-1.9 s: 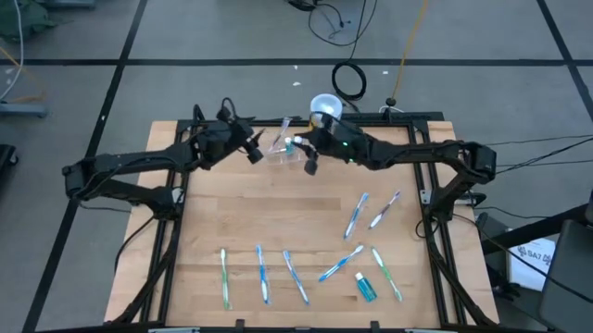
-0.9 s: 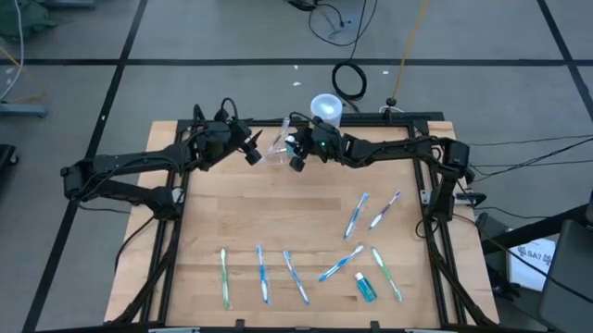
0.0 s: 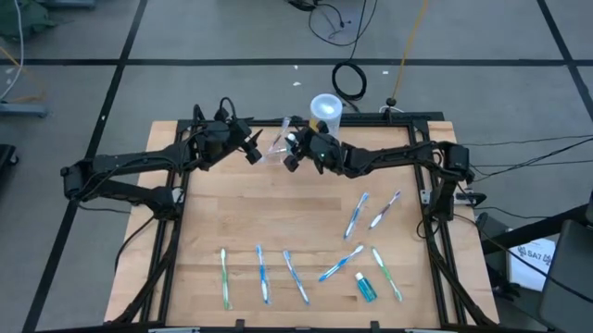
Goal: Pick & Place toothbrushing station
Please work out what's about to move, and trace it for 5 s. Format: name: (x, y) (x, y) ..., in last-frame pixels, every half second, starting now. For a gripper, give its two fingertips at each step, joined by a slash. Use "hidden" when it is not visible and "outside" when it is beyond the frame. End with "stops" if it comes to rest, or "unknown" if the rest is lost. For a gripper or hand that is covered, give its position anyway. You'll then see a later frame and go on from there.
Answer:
blue and white toothbrush: (356, 216) (356, 216) (356, 216) (356, 216) (356, 216) (356, 216) (356, 216) (355, 215) (355, 211) (351, 194) (333, 167)
purple and white toothbrush: (385, 210) (385, 210) (385, 210) (385, 210) (385, 210) (385, 210) (385, 210) (385, 210) (385, 209) (389, 206) (395, 202)
robot's left gripper: (254, 118)/(262, 129) (254, 118)/(262, 129) (254, 118)/(262, 129) (254, 118)/(262, 129) (254, 118)/(262, 129) (256, 121)/(264, 132) (259, 114)/(268, 126) (258, 103)/(268, 115) (258, 102)/(268, 114) (259, 108)/(268, 120) (263, 128)/(271, 139)
robot's right gripper: (286, 138)/(290, 134) (286, 144)/(289, 140) (289, 140)/(295, 135) (285, 136)/(291, 129) (277, 154)/(282, 146) (315, 188)/(319, 180) (355, 202)/(364, 197) (352, 206)/(360, 204) (344, 202)/(351, 198) (334, 193)/(334, 193) (303, 149)/(303, 149)

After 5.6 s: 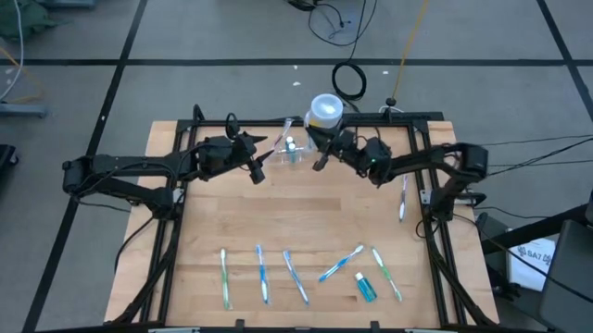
blue and white toothbrush: (310, 133) (293, 135) (295, 138) (302, 136) stops
robot's left gripper: (267, 137)/(274, 150) (267, 137)/(274, 150) (267, 137)/(273, 150) (267, 137)/(273, 150) (267, 137)/(273, 150) (267, 137)/(273, 150) (267, 137)/(274, 150) (267, 137)/(274, 150) (268, 137)/(274, 149) (263, 183)/(265, 195) (237, 234)/(241, 244)
robot's right gripper: (307, 127)/(307, 126) (291, 127)/(292, 126) (293, 133)/(294, 132) (298, 131)/(302, 128) (295, 131)/(304, 125) (297, 144)/(304, 135) (329, 161)/(336, 153) (362, 172)/(370, 167) (382, 178)/(391, 176) (371, 173)/(380, 171) (352, 160)/(359, 156)

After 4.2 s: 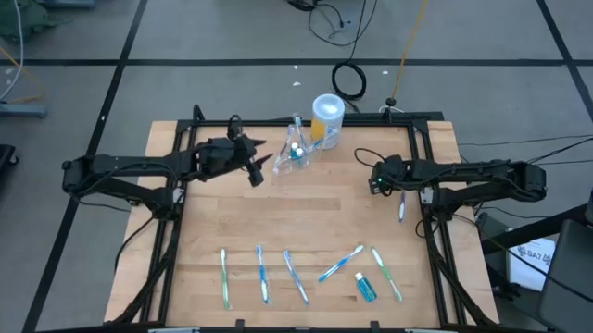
green and white toothbrush: (224, 279) (224, 279) (224, 279) (224, 279) (218, 278) (228, 253) (254, 215) (275, 179) (275, 149) (277, 146) (279, 144)
robot's left gripper: (267, 142)/(273, 154) (255, 208)/(256, 218) (224, 251)/(232, 258) (216, 264)/(228, 267) (219, 263)/(223, 265) (237, 247)/(238, 248) (261, 208)/(262, 209) (278, 176)/(278, 178) (277, 143)/(278, 144) (280, 130)/(281, 132) (279, 128)/(280, 130)
robot's right gripper: (383, 181)/(392, 179) (357, 164)/(365, 161) (352, 160)/(359, 156) (352, 164)/(360, 159) (350, 165)/(356, 161) (349, 171)/(354, 166) (345, 175)/(350, 169) (344, 183)/(347, 176) stops

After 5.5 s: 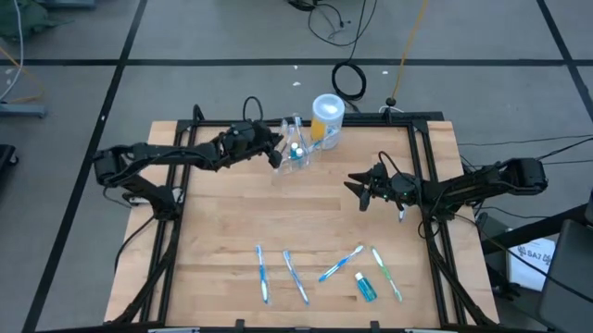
green and white toothbrush: (281, 142) (280, 147) (280, 151) (280, 151) (278, 152) stops
robot's left gripper: (282, 135)/(283, 136) (282, 140)/(283, 141) (282, 148)/(283, 149) (280, 146)/(282, 149) (277, 143)/(283, 151) (269, 136)/(275, 145) (271, 140)/(276, 150) (269, 134)/(274, 145) stops
robot's right gripper: (343, 182)/(347, 176) (343, 182)/(347, 176) (343, 182)/(347, 175) (343, 182)/(347, 175) (343, 182)/(347, 175) (343, 185)/(347, 176) (328, 198)/(331, 188) (305, 234)/(307, 223) (351, 277)/(360, 270) (363, 280)/(372, 274) (357, 280)/(365, 273)

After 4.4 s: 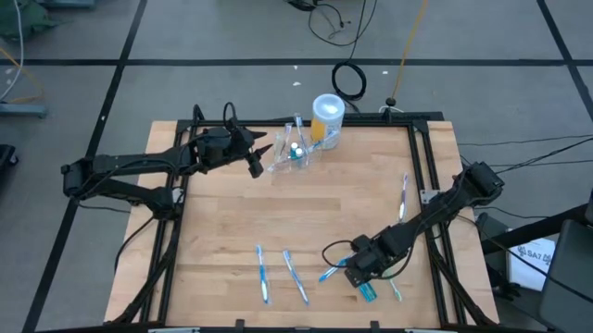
small blue mouthwash bottle: (366, 288) (366, 288) (366, 288) (359, 283) (344, 267) (317, 215) (307, 184) (305, 174) (303, 168) (300, 162) (296, 156)
robot's right gripper: (364, 280)/(373, 274) (357, 279)/(366, 272) (355, 285)/(362, 278) (355, 280)/(359, 276) (335, 268)/(338, 264) (311, 212)/(312, 206) (300, 180)/(302, 174) (300, 171)/(302, 165) (299, 170)/(301, 164) (298, 159)/(300, 153) (288, 153)/(291, 147)

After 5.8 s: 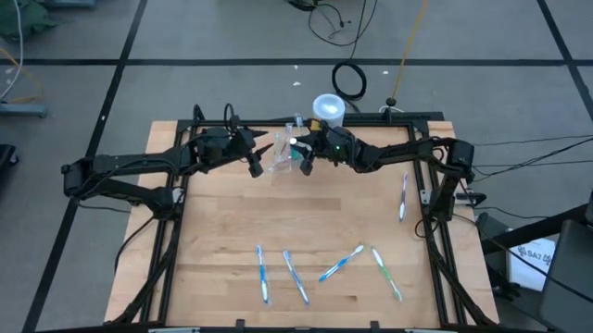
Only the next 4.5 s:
small blue mouthwash bottle: (296, 148) (297, 153) (298, 155) stops
robot's left gripper: (268, 132)/(273, 144) (266, 122)/(273, 132) (263, 119)/(270, 129) (263, 120)/(270, 129) (263, 120)/(270, 130) (263, 116)/(270, 126) stops
robot's right gripper: (290, 145)/(293, 140) (290, 150)/(292, 145) (291, 150)/(293, 145) (289, 152)/(293, 143) (287, 159)/(291, 148) (309, 181)/(312, 171) (365, 203)/(373, 195) (389, 193)/(399, 187) (403, 196)/(413, 191) (402, 197)/(410, 194)

